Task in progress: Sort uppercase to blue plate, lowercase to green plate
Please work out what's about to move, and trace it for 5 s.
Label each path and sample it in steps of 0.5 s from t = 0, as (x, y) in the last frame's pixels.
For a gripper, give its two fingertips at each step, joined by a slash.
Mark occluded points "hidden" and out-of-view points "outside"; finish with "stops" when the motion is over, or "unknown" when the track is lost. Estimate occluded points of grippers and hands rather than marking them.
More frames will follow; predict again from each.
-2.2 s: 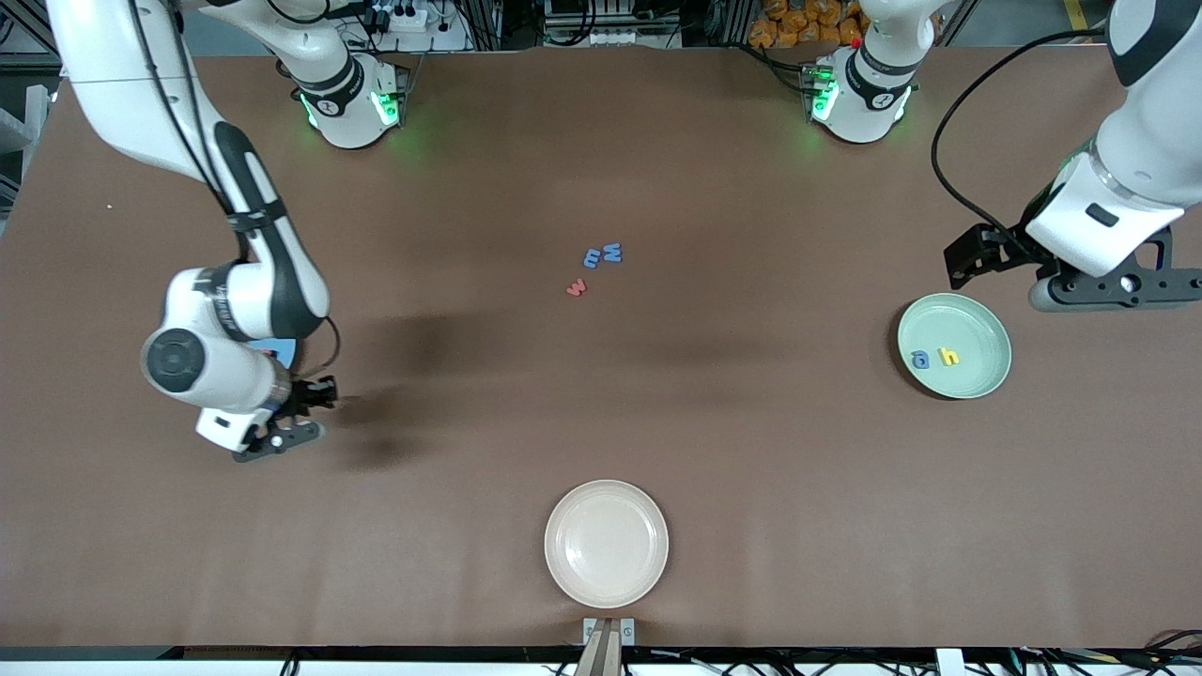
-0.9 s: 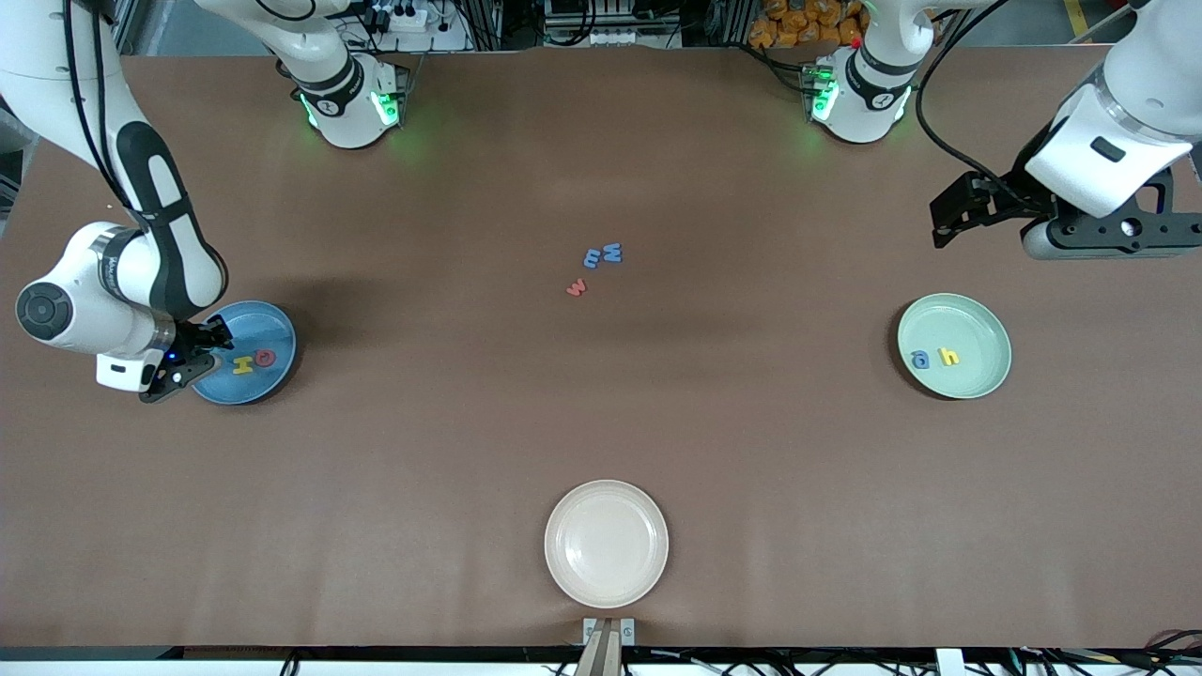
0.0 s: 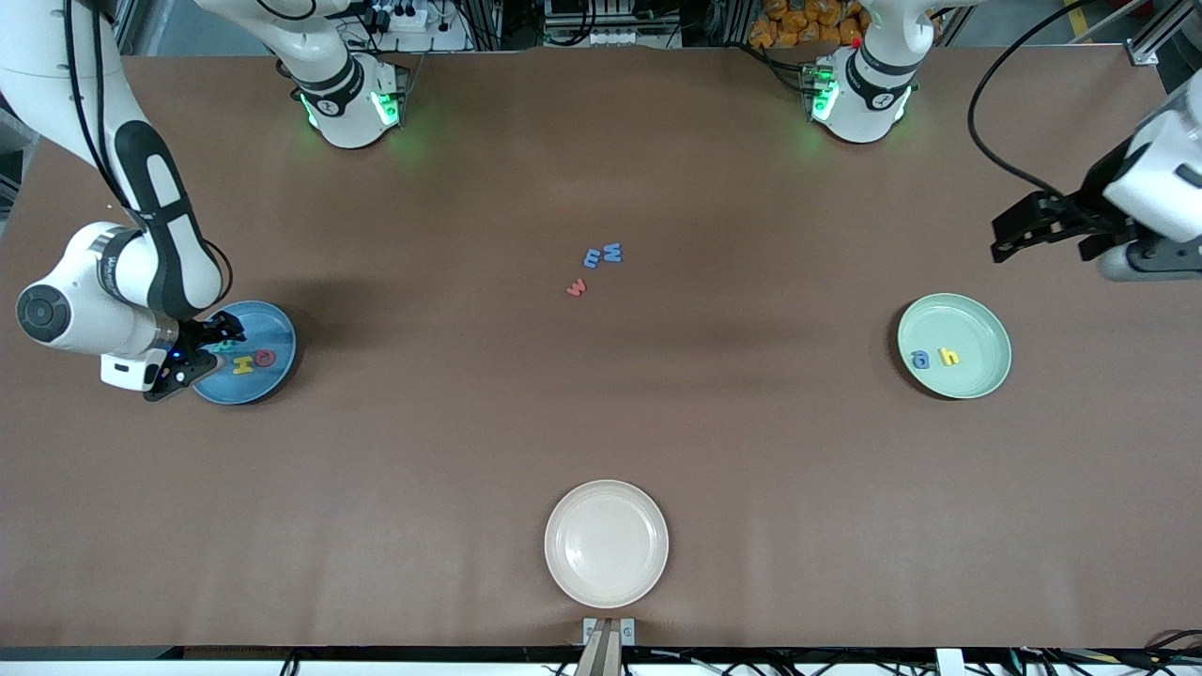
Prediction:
robot's left gripper: (994, 258)/(1075, 255) (821, 264)/(894, 273) (640, 245)/(703, 250) (576, 261)/(630, 264) (549, 265)/(595, 280) (554, 264)/(590, 290) (558, 277)/(588, 300) (558, 275)/(578, 290) (560, 278)/(581, 294) (564, 281)/(582, 295) (571, 287)/(582, 295)
robot's right gripper: (210, 354)/(241, 336) (236, 353)/(269, 337) (253, 354)/(292, 341) (286, 355)/(329, 346) (297, 335)/(349, 333) (295, 336)/(352, 334) (309, 330)/(366, 326) (316, 321)/(374, 316) (329, 316)/(387, 308) stops

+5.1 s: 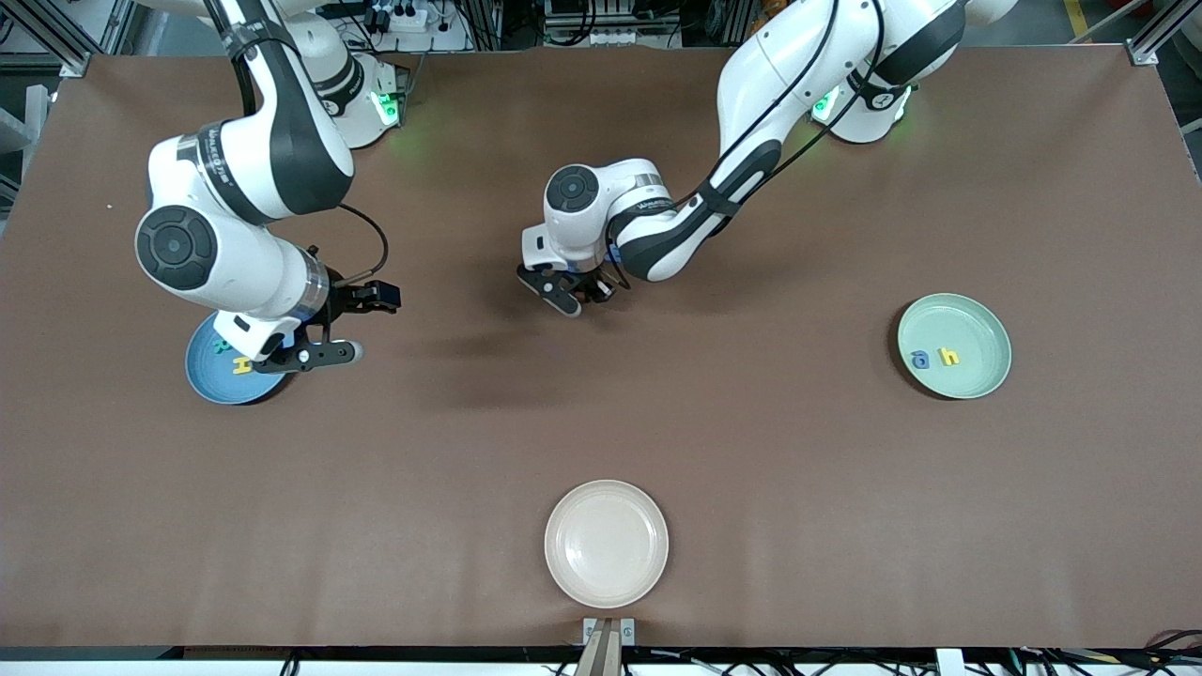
robot's left gripper: (576, 289)/(587, 297) (642, 310)/(657, 317) (835, 358)/(854, 362) (940, 367)/(959, 368) (939, 356)/(955, 356) (938, 351)/(972, 351) (972, 350)/(1039, 352) (966, 320)/(1046, 328) (955, 296)/(1039, 307) (943, 295)/(1026, 306) (944, 296)/(1027, 308)
robot's right gripper: (333, 315)/(391, 307) (348, 306)/(406, 299) (433, 261)/(491, 266) (515, 230)/(567, 247) (562, 216)/(604, 245) (589, 209)/(626, 239) (594, 227)/(627, 257) (591, 233)/(621, 263) (592, 237)/(621, 268) (600, 243)/(622, 268) (604, 247)/(621, 267)

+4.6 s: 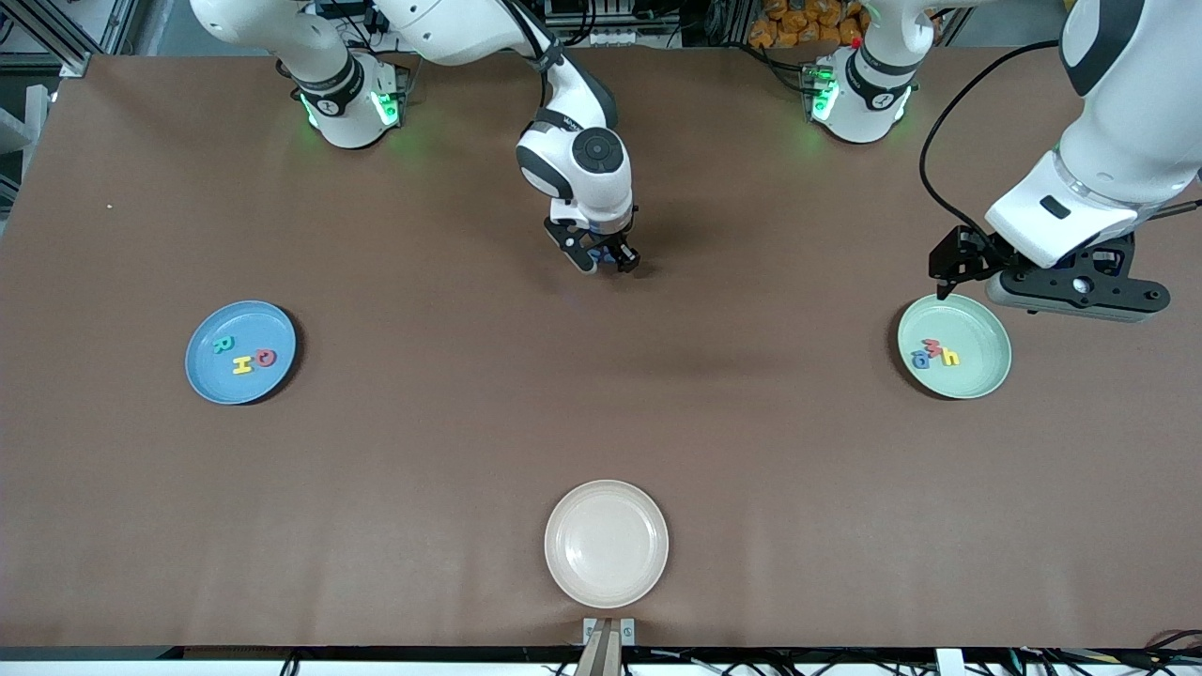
robot's left gripper: (943, 295)/(1026, 307) (944, 297)/(1027, 308) (942, 297)/(1024, 308) (937, 300)/(1017, 311) (940, 300)/(1021, 311) (946, 296)/(1028, 307) (909, 290)/(986, 299) (781, 256)/(851, 268) (670, 244)/(731, 257) (650, 245)/(708, 259) (627, 230)/(681, 247)
robot's right gripper: (601, 245)/(621, 267) (605, 249)/(621, 266) (606, 251)/(620, 266) (608, 252)/(622, 267) (584, 265)/(602, 278) (524, 294)/(547, 302) (437, 348)/(462, 350) (349, 373)/(375, 373) (269, 366)/(295, 363) (239, 342)/(263, 335) (226, 328)/(249, 320)

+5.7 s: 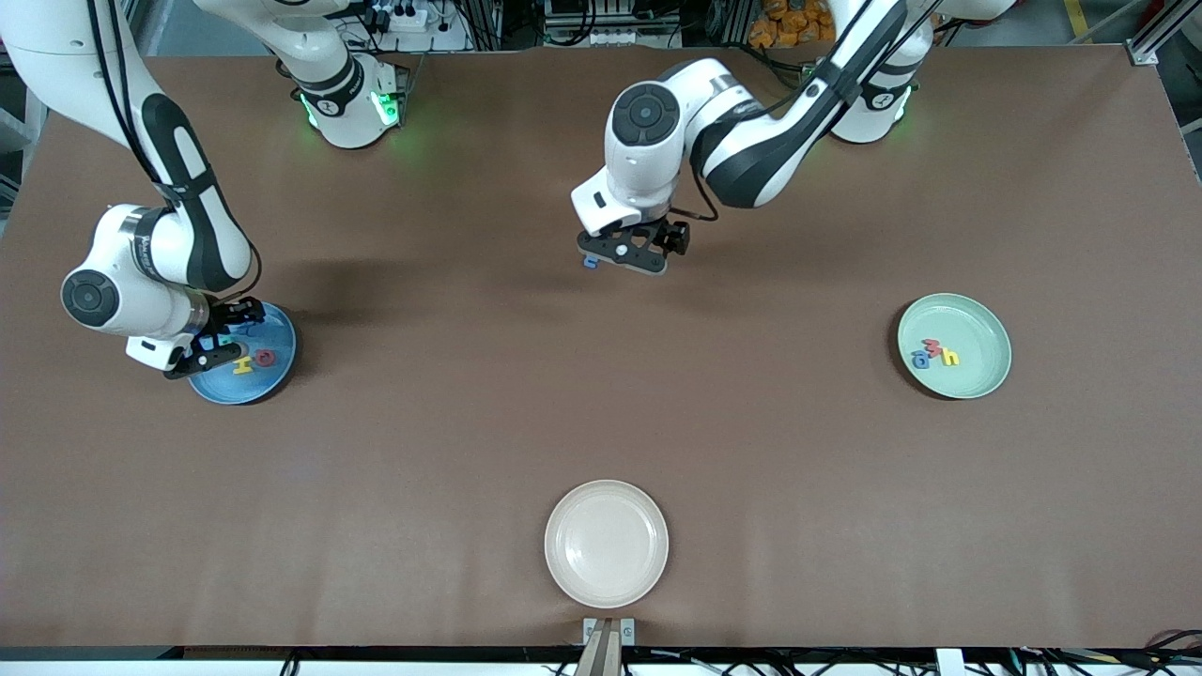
blue E-shaped letter: (592, 257) (592, 257) (592, 257) hidden hidden hidden hidden hidden (614, 303) (661, 329) hidden
robot's left gripper: (610, 236)/(662, 252) (578, 235)/(626, 251) (578, 231)/(621, 246) (575, 243)/(618, 257) (570, 244)/(610, 255) (575, 247)/(609, 256) (581, 250)/(602, 256) (586, 255)/(598, 258) (600, 293)/(615, 295) (707, 338)/(723, 340) (847, 352)/(865, 355)
robot's right gripper: (227, 328)/(257, 317) (227, 334)/(267, 320) (222, 336)/(270, 325) (141, 336)/(200, 324) (72, 309)/(142, 296) (82, 294)/(158, 281) (86, 280)/(164, 270) (67, 276)/(148, 268) (60, 272)/(143, 265) (27, 272)/(111, 269) (25, 272)/(110, 269)

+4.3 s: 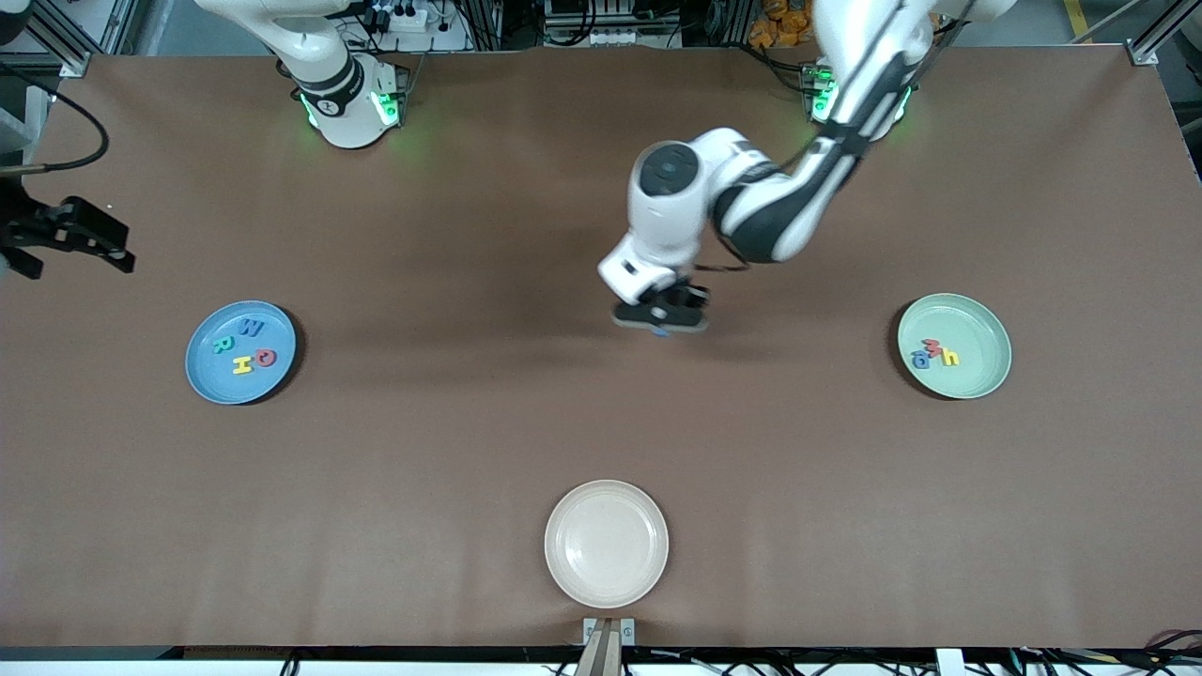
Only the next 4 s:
blue E-shaped letter: (661, 329) hidden hidden hidden hidden (958, 332) stops
robot's left gripper: (655, 321)/(670, 322) (795, 349)/(813, 351) (937, 355)/(955, 359) (964, 336)/(980, 338) (958, 337)/(994, 341) (995, 359)/(1062, 366) (1000, 349)/(1078, 359) (1022, 306)/(1110, 311) (1054, 261)/(1147, 264)

